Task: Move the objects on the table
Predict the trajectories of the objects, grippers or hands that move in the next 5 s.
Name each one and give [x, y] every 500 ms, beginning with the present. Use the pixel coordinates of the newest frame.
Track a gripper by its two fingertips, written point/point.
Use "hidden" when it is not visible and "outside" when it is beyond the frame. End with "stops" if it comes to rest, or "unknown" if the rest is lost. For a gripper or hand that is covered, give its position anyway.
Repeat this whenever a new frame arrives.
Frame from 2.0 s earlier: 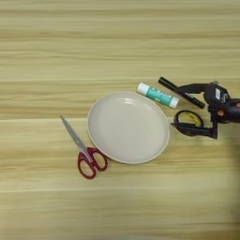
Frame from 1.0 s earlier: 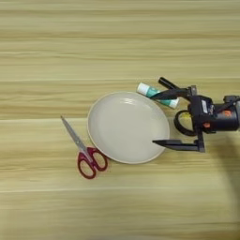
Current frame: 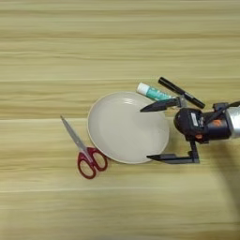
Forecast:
beige round plate: [128, 127] [128, 127] [128, 127] [128, 127] [128, 127] [128, 127] [128, 127] [128, 127] [127, 125] [124, 122] [122, 118]
black robot gripper: [140, 111]/[146, 157] [138, 122]/[147, 167] [136, 129]/[146, 172] [135, 128]/[144, 170] [134, 129]/[144, 171] [133, 126]/[142, 167] [132, 124]/[140, 165] [130, 125]/[139, 165] [128, 123]/[136, 162] [125, 118]/[131, 157] [122, 114]/[126, 153]

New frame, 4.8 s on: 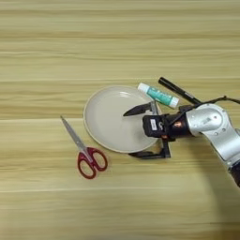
beige round plate: [123, 119] [121, 116] [118, 113] [116, 110] [116, 108] stops
black robot gripper: [123, 116]/[128, 154] [120, 113]/[123, 150] [112, 109]/[115, 146] [108, 106]/[108, 143] [105, 103]/[105, 140] [112, 91]/[113, 132] [136, 63]/[126, 97] [162, 53]/[146, 81] [174, 63]/[158, 89] [172, 73]/[158, 99] [167, 82]/[155, 106]

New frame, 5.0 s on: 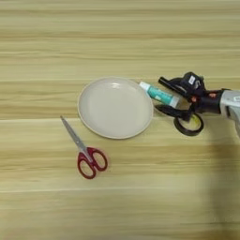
green and white glue stick: [159, 94] [159, 95] [159, 95] [158, 96] [160, 95] [161, 93] [155, 80] [139, 74] [128, 81] [122, 90] [118, 97]
black robot gripper: [167, 82]/[155, 106] [166, 86]/[154, 108] [165, 89]/[154, 111] [164, 93]/[153, 113] [166, 93]/[156, 108] [169, 92]/[159, 103] [162, 80]/[154, 89] [147, 72]/[139, 83] [136, 78]/[129, 91] [129, 87]/[123, 100] [126, 93]/[120, 106]

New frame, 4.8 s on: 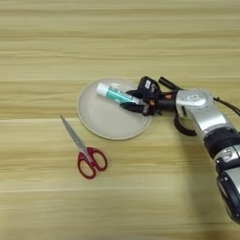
green and white glue stick: [118, 96] [119, 98] [119, 100] [120, 102] [120, 101] [120, 100] stops
black robot gripper: [125, 93]/[120, 105] [126, 95]/[120, 107] [127, 97]/[121, 109] [127, 99]/[121, 111] [129, 91]/[121, 107] [131, 83]/[121, 104] [134, 75]/[120, 101] [150, 61]/[132, 84] [170, 54]/[149, 73] [184, 57]/[161, 73] [191, 63]/[168, 76]

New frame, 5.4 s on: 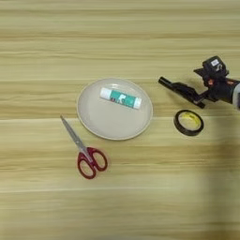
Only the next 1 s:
black robot gripper: [194, 71]/[171, 84] [194, 76]/[171, 88] [194, 81]/[172, 94]

